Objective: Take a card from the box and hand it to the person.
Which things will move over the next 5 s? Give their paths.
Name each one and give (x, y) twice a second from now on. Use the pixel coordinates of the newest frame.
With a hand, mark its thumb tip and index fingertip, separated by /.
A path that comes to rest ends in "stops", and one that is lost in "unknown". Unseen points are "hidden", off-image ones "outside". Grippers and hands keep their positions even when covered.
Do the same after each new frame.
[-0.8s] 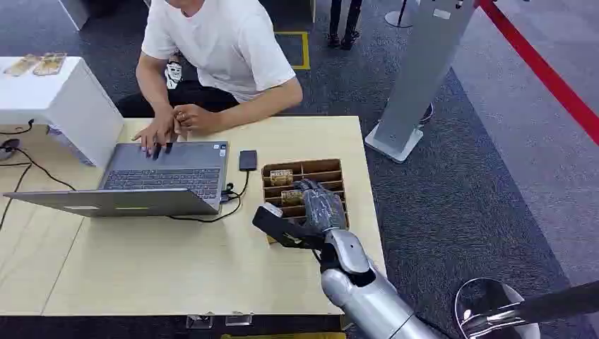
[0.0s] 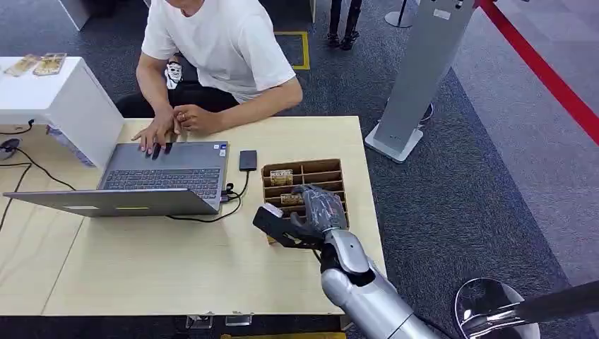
gold printed card: (292, 200) (292, 207) (291, 209) (291, 208) (291, 208) (288, 200) (284, 189) (283, 184) (287, 175) (262, 158) (204, 102)
five-fingered robot hand: (293, 214)/(292, 192) (295, 210)/(294, 204) (295, 213)/(294, 205) (296, 211)/(295, 204) (297, 210)/(296, 203) (294, 203)/(291, 196) (288, 194)/(286, 186) (290, 189)/(287, 182) (296, 181)/(294, 172) (270, 163)/(266, 153) (260, 167)/(257, 133)
human hand on the left: (175, 137)/(164, 148) (175, 137)/(164, 148) (175, 136)/(164, 147) (176, 135)/(163, 147) (178, 135)/(163, 147) (178, 135)/(162, 146) (178, 135)/(161, 145) (178, 135)/(161, 145) (179, 136)/(162, 145) (179, 134)/(161, 144) (175, 95)/(172, 106)
human hand on the right: (179, 110)/(173, 113) (179, 110)/(173, 113) (179, 110)/(173, 113) (179, 110)/(174, 113) (180, 110)/(174, 113) (183, 107)/(176, 112) (187, 103)/(178, 111) (238, 126)/(236, 147) (277, 144)/(279, 176) (265, 146)/(262, 167) (211, 101)/(205, 111)

